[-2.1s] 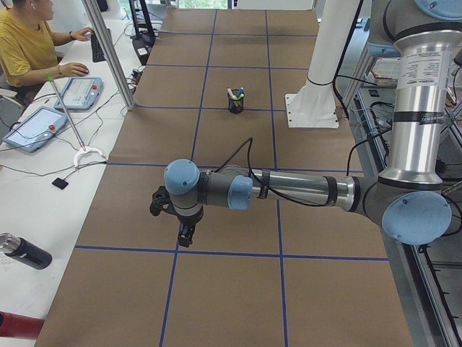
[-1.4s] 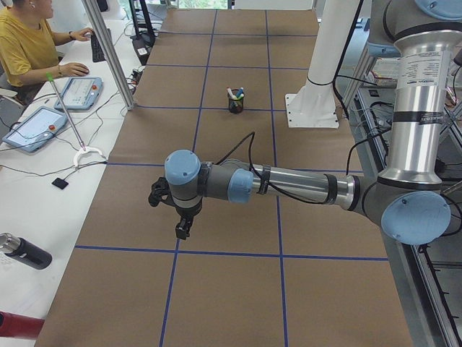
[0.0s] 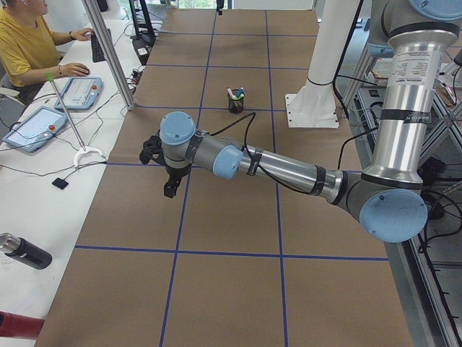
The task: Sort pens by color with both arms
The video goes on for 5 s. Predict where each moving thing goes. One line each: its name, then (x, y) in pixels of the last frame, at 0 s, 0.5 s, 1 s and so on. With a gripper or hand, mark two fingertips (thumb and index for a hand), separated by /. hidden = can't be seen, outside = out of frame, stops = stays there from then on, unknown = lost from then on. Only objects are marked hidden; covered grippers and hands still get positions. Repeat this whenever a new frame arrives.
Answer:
robot's left gripper: (173, 195)/(184, 173) (178, 178)/(187, 158) (184, 171)/(190, 151) (192, 161)/(195, 142) stops
robot's right gripper: (221, 15)/(219, 12) (220, 27)/(220, 23) (224, 43)/(228, 40) (233, 64)/(238, 59) (241, 80)/(246, 73) (243, 86)/(246, 80) (240, 92)/(243, 87) stops

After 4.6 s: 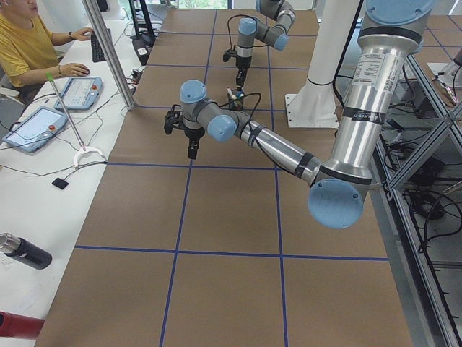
blue pen: (237, 98) (237, 97) (237, 93) (236, 80) (230, 69) (217, 67) (202, 73) (186, 78) (180, 83) (180, 86) (180, 87)
robot's left gripper: (193, 158)/(197, 140) (194, 159)/(197, 141) (194, 159)/(197, 141) (194, 159)/(197, 141) (194, 158)/(197, 140) (194, 158)/(197, 140) (194, 157)/(197, 139) (194, 158)/(198, 140) (194, 158)/(198, 140) (194, 157)/(198, 139) (195, 149)/(198, 131)
robot's right gripper: (239, 91)/(241, 89) (239, 91)/(241, 89) (240, 87)/(241, 86) (242, 72)/(242, 71) (233, 56)/(235, 55) (216, 59)/(217, 58) (200, 69)/(201, 67) (189, 77)/(190, 75) (186, 81)/(187, 79) (185, 83)/(189, 76) (185, 81)/(189, 73)

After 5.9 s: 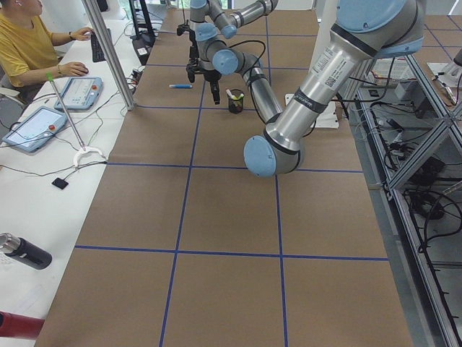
white marker with red cap: (233, 99) (233, 99) (233, 99) (233, 99) (233, 99) (233, 99) (233, 99) (233, 96) (229, 85) (225, 74) (211, 69)
hand on the right: (89, 38)/(95, 31) (89, 38)/(95, 31) (89, 38)/(95, 31) (89, 38)/(95, 31) (89, 38)/(95, 32) (89, 39)/(95, 33) (89, 41)/(96, 35) (90, 52)/(100, 47) (89, 47)/(98, 41) (88, 39)/(96, 33) (88, 36)/(94, 29)
robot's left gripper: (216, 105)/(214, 91) (225, 92)/(222, 81) (225, 88)/(222, 80) (226, 91)/(224, 84) (226, 92)/(225, 88) (226, 93)/(226, 90) (227, 92)/(226, 90) (227, 89)/(227, 87) (227, 77)/(227, 75) (224, 64)/(223, 62) (210, 56)/(210, 53)
robot's right gripper: (193, 65)/(197, 59) (198, 59)/(201, 53) (198, 58)/(201, 53) (199, 59)/(202, 53) (199, 59)/(202, 54) (199, 60)/(202, 54) (199, 60)/(202, 54) (199, 60)/(202, 54) (199, 59)/(202, 54) stops

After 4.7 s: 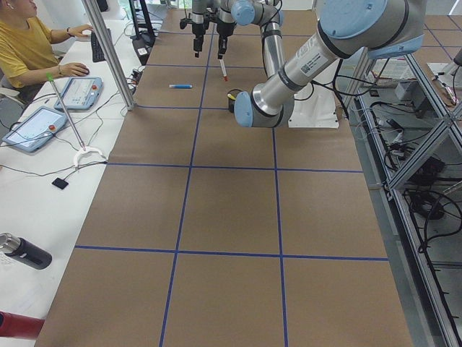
white marker with red cap: (223, 69) (203, 69) (182, 69) (170, 72) (168, 77) (167, 82) (169, 87) (175, 92) (180, 95) stops
robot's left gripper: (219, 59)/(219, 57) (203, 55)/(203, 52) (183, 61)/(183, 58) (168, 68)/(168, 65) (164, 78)/(164, 76) (166, 81)/(166, 78) (171, 79)/(171, 76) (172, 80)/(172, 75) (174, 81)/(174, 67) (175, 73)/(178, 60) (182, 74)/(185, 62)
robot's right gripper: (197, 58)/(201, 52) (197, 55)/(200, 50) (198, 52)/(201, 46) stops

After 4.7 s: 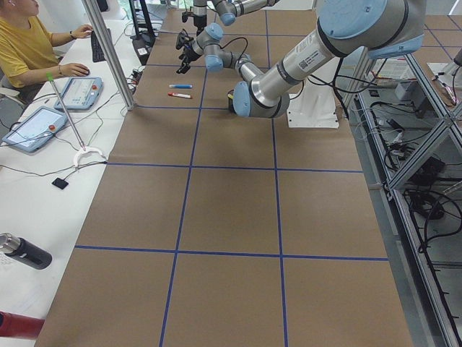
robot's left gripper: (177, 73)/(180, 60) (188, 78)/(191, 66) (205, 89)/(210, 78) (208, 105)/(215, 92) (205, 108)/(213, 95) (202, 110)/(209, 96) (197, 114)/(205, 100) stops
robot's right gripper: (200, 50)/(202, 44) (200, 48)/(202, 43) (202, 51)/(205, 47) (214, 62)/(218, 56) (225, 78)/(231, 69) (229, 95)/(235, 84) (233, 97)/(236, 90) (237, 95)/(239, 88) (241, 96)/(242, 90) stops

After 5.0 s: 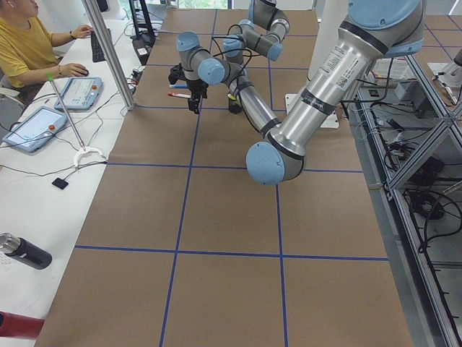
green pen: (237, 100) hidden hidden hidden hidden (176, 90) (175, 99) (174, 104) stops
robot's left gripper: (197, 113)/(205, 99) (197, 113)/(205, 99) (197, 113)/(205, 99) (198, 113)/(205, 98) (198, 112)/(205, 98) (198, 111)/(205, 97) (198, 111)/(205, 97) (198, 112)/(205, 98) (198, 111)/(205, 97) (202, 106)/(206, 91) (213, 97)/(212, 84)
robot's right gripper: (243, 95)/(244, 93) (243, 90)/(243, 87) (235, 71)/(236, 69) (218, 66)/(218, 64) (194, 80)/(195, 78) (182, 90)/(183, 88) (180, 97)/(180, 95) (179, 99)/(181, 95) (179, 99)/(182, 90) (182, 88)/(186, 79) (191, 71)/(193, 63)

